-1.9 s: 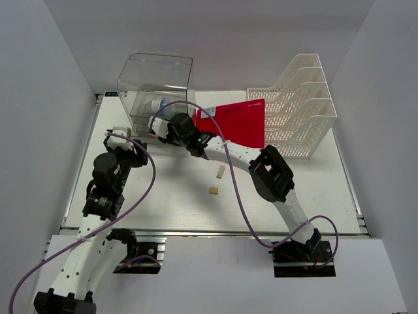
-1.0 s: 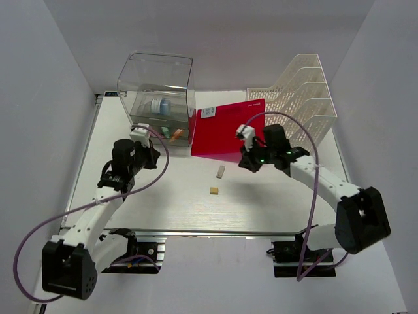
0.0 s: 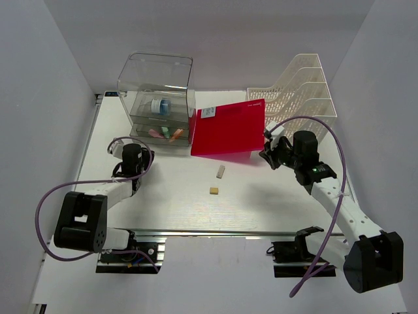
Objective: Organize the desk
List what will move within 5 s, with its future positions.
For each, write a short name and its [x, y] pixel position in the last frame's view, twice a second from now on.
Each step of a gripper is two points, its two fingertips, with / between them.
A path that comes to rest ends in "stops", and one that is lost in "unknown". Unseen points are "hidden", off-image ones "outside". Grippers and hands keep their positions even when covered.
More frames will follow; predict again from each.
clear drawer with highlighters: [161, 135] [162, 133] [162, 128] [162, 124] stops
clear plastic drawer: [163, 132] [163, 132] [163, 132] [163, 131] [163, 130] [163, 130] [163, 130] [163, 130] [163, 130] [163, 138] [163, 141]
robot's left gripper: [152, 152]/[152, 152] [155, 142]/[155, 142] [157, 135]/[157, 135] [164, 132]/[164, 132] [161, 139]/[162, 136] [161, 136]/[163, 132] [162, 134]/[163, 132] [163, 134]/[163, 133] [163, 134]/[163, 134] [161, 143]/[161, 143] [158, 146]/[161, 139]
robot's right gripper: [260, 153]/[260, 153] [261, 153]/[261, 153] [261, 153]/[261, 153] [261, 153]/[261, 153] [261, 153]/[261, 153] [261, 153]/[261, 153] [261, 153]/[261, 153] [261, 153]/[261, 153] [261, 153]/[261, 153] [261, 153]/[261, 153] [254, 167]/[262, 154]

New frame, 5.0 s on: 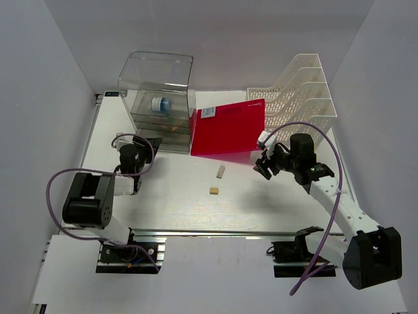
yellow eraser: [214, 191] [214, 191] [214, 191] hidden hidden hidden hidden hidden hidden [155, 139] hidden
robot's left gripper: [158, 146]/[161, 138] [169, 150]/[171, 149] [205, 180]/[216, 186] [212, 184]/[220, 194] [212, 183]/[217, 195] [215, 186]/[216, 190] [188, 157]/[191, 160] [156, 138]/[160, 137] [150, 136]/[152, 132] [150, 139]/[153, 126] [167, 134]/[177, 129]
robot's right gripper: [253, 167]/[261, 154] [255, 166]/[255, 165] [256, 168]/[260, 161] [261, 164]/[264, 159] [263, 163]/[266, 158] [263, 162]/[266, 158] [264, 162]/[267, 157] [265, 161]/[267, 157] [265, 161]/[267, 157] [264, 162]/[267, 157] [254, 192]/[256, 172]

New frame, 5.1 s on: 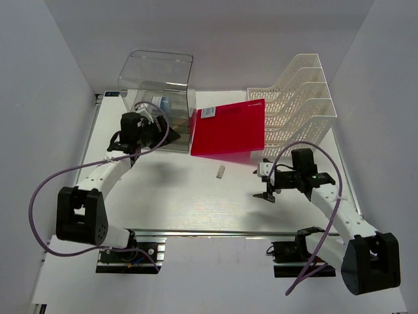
robot's left gripper: [167, 139]/[179, 136] [137, 140]/[155, 141] [124, 141]/[143, 139] [120, 141]/[140, 138] [115, 142]/[134, 138] [107, 145]/[127, 139] stops
robot's right gripper: [252, 195]/[252, 173] [230, 183]/[221, 171] [228, 176]/[218, 167] [223, 175]/[215, 170] [219, 176]/[217, 174] [181, 148]/[181, 144] [175, 137]/[176, 133] [174, 139]/[176, 132] [169, 152]/[169, 152] [173, 140]/[173, 140] [172, 141]/[172, 141]

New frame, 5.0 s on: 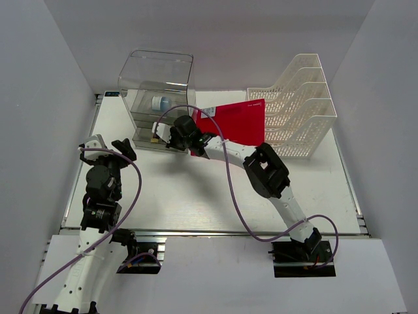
red clipboard folder: [229, 132] [229, 132] [229, 131] [229, 131] [229, 131] [229, 130] [229, 130] [229, 129] [231, 122] [238, 110] [242, 85]
clear plastic drawer: [162, 141] [162, 138] [164, 132] [164, 128] stops
robot's left gripper: [106, 145]/[126, 138] [106, 145]/[126, 138] [106, 145]/[126, 138] [106, 146]/[127, 138] [111, 144]/[133, 138] [118, 143]/[140, 139] [118, 143]/[140, 139] [118, 143]/[140, 139] [118, 143]/[140, 139] [118, 143]/[140, 139] [132, 141]/[153, 142]
robot's right gripper: [171, 141]/[171, 141] [170, 152]/[170, 152] [178, 140]/[178, 140] [179, 142]/[179, 142] [192, 162]/[194, 141] [235, 167]/[239, 149] [234, 158]/[235, 143] [233, 146]/[233, 140] [236, 136]/[236, 136] [243, 117]/[243, 117] [255, 96]/[255, 96]

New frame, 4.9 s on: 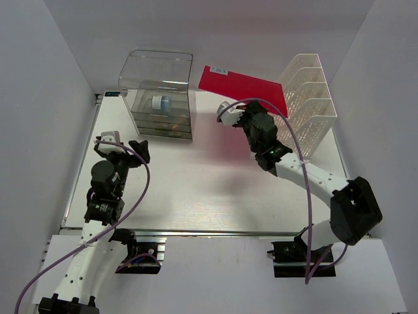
red clipboard folder: [245, 90] [231, 83] [221, 109] [213, 130] [211, 126] [214, 108] [251, 87] [275, 83] [284, 78] [289, 86] [293, 92]
robot's left gripper: [124, 142]/[146, 140] [160, 138]/[175, 144] [174, 115]/[186, 126] [189, 128]/[194, 141] [188, 144]/[188, 148] [189, 115]/[190, 118] [231, 90]/[232, 93] [254, 85]/[256, 88] [263, 81]/[264, 84] [268, 89]/[268, 91] [273, 93]/[274, 96]
robot's right gripper: [253, 99]/[253, 99] [266, 97]/[266, 97] [249, 133]/[249, 133] [246, 146]/[246, 146] [248, 140]/[249, 137] [266, 133]/[287, 119] [263, 186]/[263, 186] [256, 205]/[256, 205] [260, 197]/[260, 197] [262, 196]/[262, 196] [263, 195]/[263, 195]

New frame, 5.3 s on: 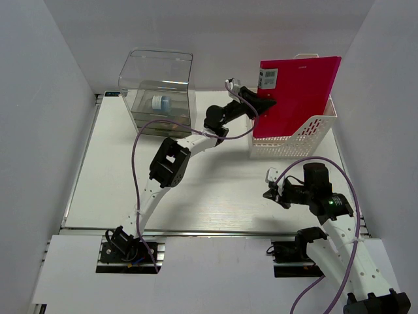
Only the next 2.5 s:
red clipboard folder: [295, 96] [295, 100] [294, 107] [292, 117] stops
robot's left gripper: [275, 98]/[275, 101] [276, 101]/[276, 103] [276, 108]/[277, 110] [269, 108]/[276, 119] [237, 97]/[250, 114] [180, 157]/[197, 172]
robot's right gripper: [263, 195]/[263, 195] [263, 195]/[263, 195] [263, 195]/[263, 195] [263, 195]/[263, 195] [264, 193]/[267, 186] [274, 171]/[286, 164]

